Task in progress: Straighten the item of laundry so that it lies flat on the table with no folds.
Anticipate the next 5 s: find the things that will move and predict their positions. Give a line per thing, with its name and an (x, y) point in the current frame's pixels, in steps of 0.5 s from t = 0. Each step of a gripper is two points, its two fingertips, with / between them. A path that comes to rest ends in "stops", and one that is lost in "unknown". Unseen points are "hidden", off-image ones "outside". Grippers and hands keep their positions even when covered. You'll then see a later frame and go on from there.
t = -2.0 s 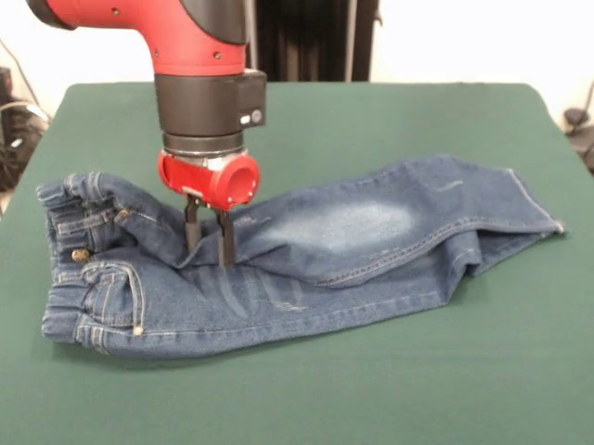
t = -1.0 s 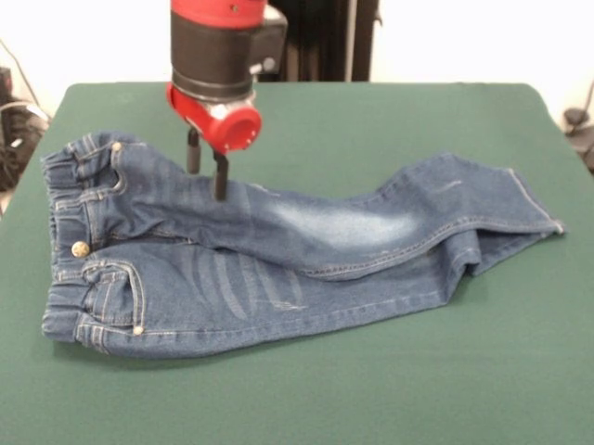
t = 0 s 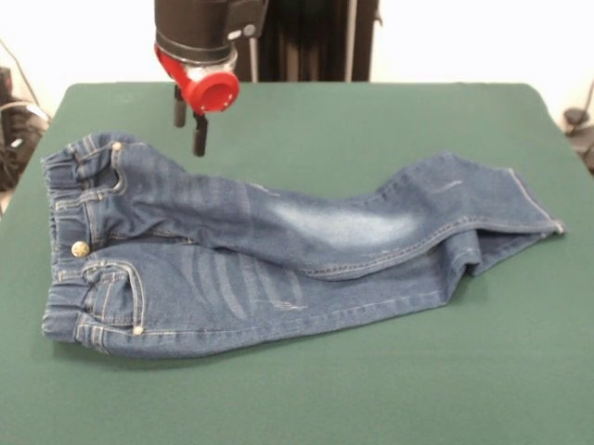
two-finger robot gripper: (179, 126)/(199, 155) (163, 128)/(182, 157) (146, 135)/(163, 166) (146, 158)/(166, 189) (193, 198)/(219, 231) (283, 248)/(316, 284) (354, 272)/(385, 309) (377, 273)/(401, 310) (377, 275)/(399, 312) (378, 267)/(400, 303) (383, 242)/(404, 277)

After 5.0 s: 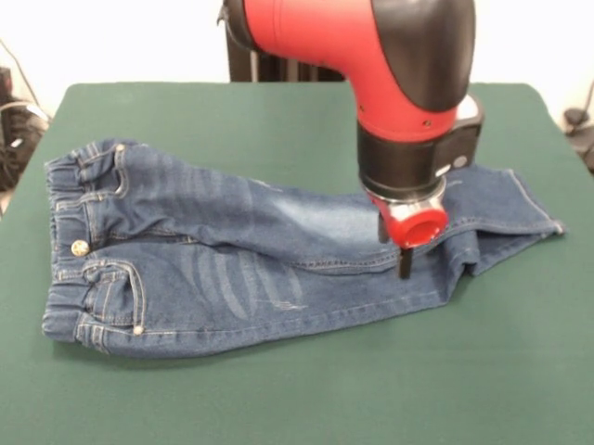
two-finger robot gripper: (383, 242)/(404, 277) (396, 242)/(419, 276) (392, 259)/(413, 293) (406, 238)/(425, 272) (405, 222)/(421, 256) (397, 223)/(411, 255) (398, 223)/(410, 254) (390, 215)/(397, 245) (369, 196)/(373, 224) (356, 184)/(360, 208) (360, 188)/(369, 211)

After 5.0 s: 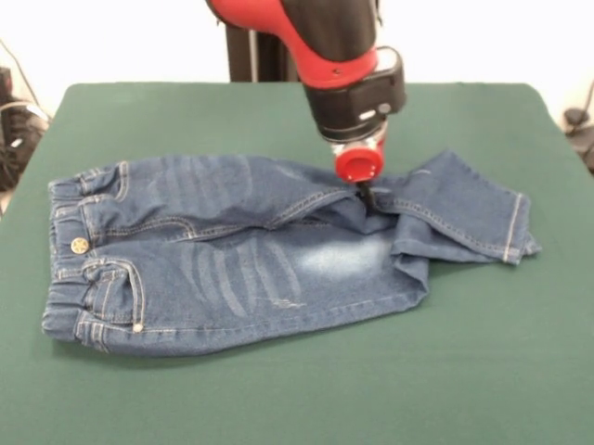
two-finger robot gripper: (361, 188)/(370, 211) (388, 172)/(400, 196) (393, 152)/(411, 182) (355, 159)/(369, 189) (311, 171)/(322, 202) (323, 214)/(344, 248) (344, 278)/(372, 316) (376, 290)/(406, 326) (422, 285)/(456, 322) (430, 282)/(463, 319) (435, 272)/(466, 308)

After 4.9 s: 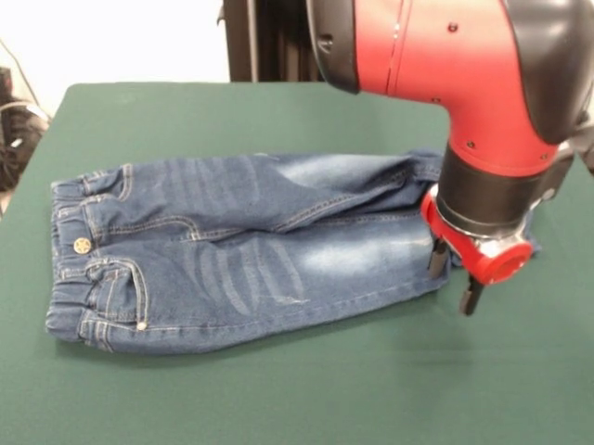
two-finger robot gripper: (433, 277)/(466, 313) (438, 259)/(466, 296) (450, 232)/(476, 273) (459, 211)/(489, 252) (469, 206)/(501, 248) (497, 214)/(528, 256) (491, 236)/(517, 274) (484, 249)/(504, 289) (484, 249)/(505, 290) (484, 249)/(502, 290) (471, 249)/(489, 285)

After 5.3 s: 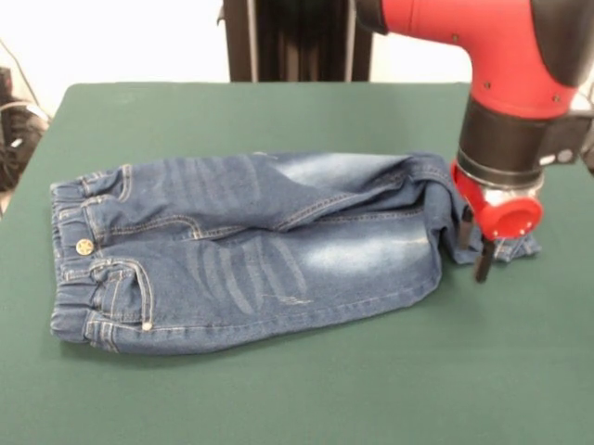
two-finger robot gripper: (462, 248)/(480, 281) (446, 244)/(456, 275) (434, 248)/(442, 281) (461, 246)/(473, 281) (469, 248)/(484, 282) (472, 246)/(488, 280) (488, 237)/(507, 269) (507, 223)/(529, 254) (499, 219)/(518, 249) (496, 212)/(514, 242) (494, 197)/(512, 224)

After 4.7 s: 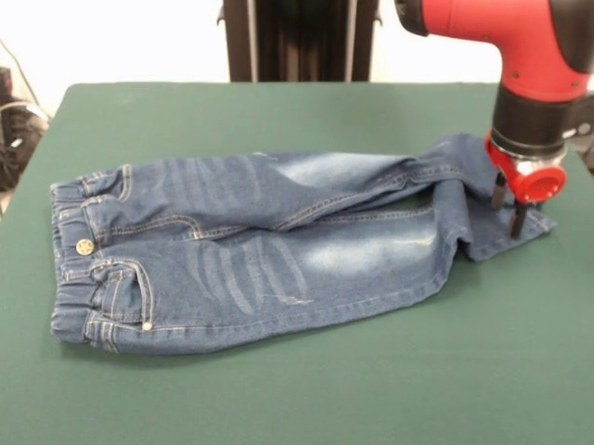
two-finger robot gripper: (496, 209)/(514, 238) (494, 192)/(512, 218) (496, 189)/(514, 214) (496, 192)/(513, 219) (496, 194)/(512, 224) (496, 197)/(514, 228) (496, 200)/(516, 230) (496, 202)/(518, 231) (499, 205)/(522, 234) (502, 207)/(528, 238) (529, 227)/(551, 261)

